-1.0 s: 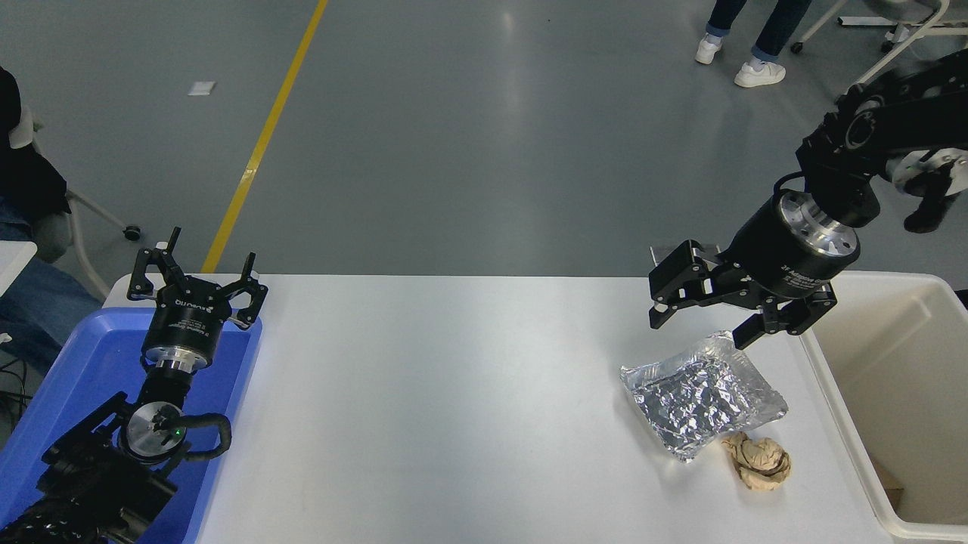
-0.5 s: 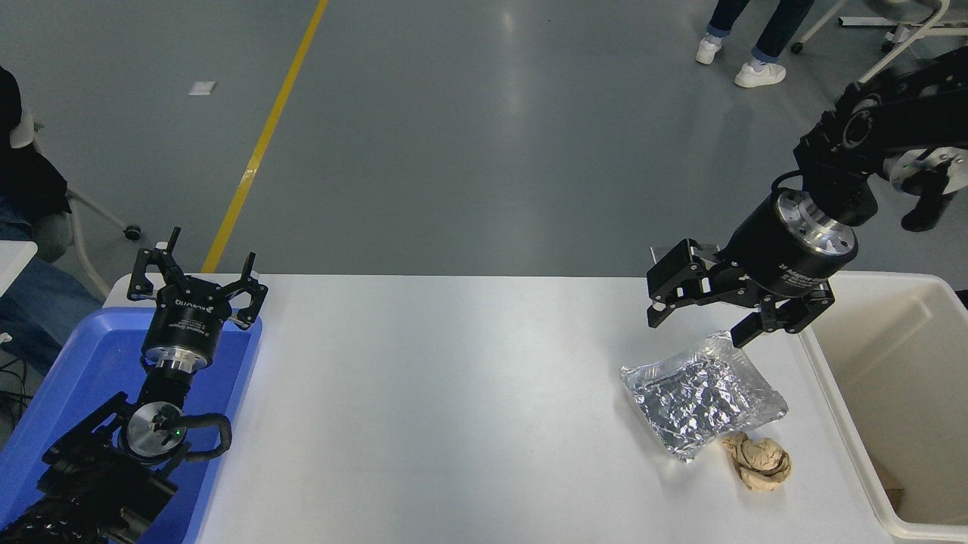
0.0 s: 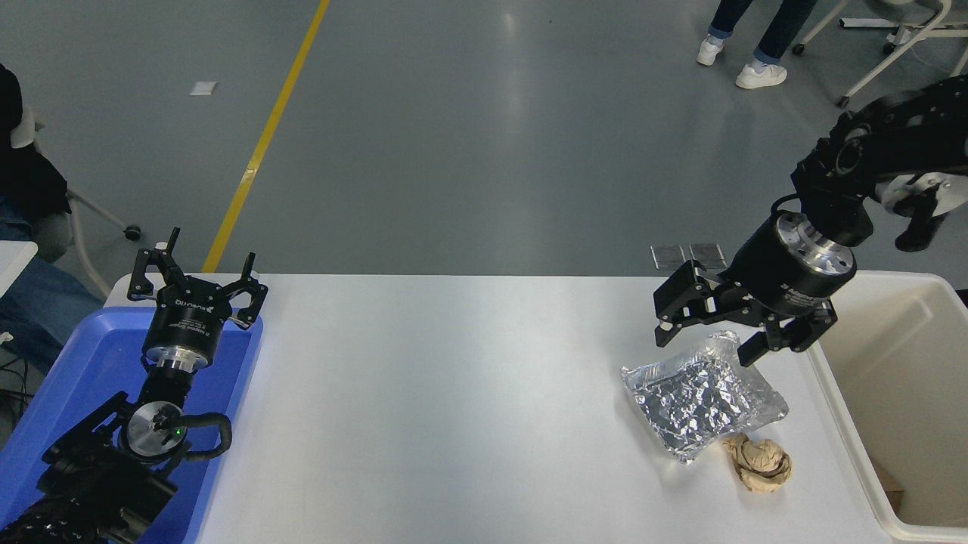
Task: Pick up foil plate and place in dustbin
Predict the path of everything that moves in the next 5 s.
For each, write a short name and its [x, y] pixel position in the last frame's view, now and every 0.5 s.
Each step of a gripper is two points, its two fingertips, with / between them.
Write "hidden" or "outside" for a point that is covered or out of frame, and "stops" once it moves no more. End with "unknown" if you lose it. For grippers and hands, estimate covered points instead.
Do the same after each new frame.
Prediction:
silver foil plate: [703, 396] [703, 396] [703, 396] [701, 390] [707, 361] [749, 313] [753, 258] [882, 260] [930, 305] [918, 358] [904, 397]
robot's right gripper: [666, 342]/[744, 359] [728, 365]/[798, 373] [735, 362]/[794, 362] [757, 374]/[757, 374] [764, 366]/[764, 366] [820, 304]/[820, 304] [833, 249]/[833, 249] outside outside outside [960, 406]/outside

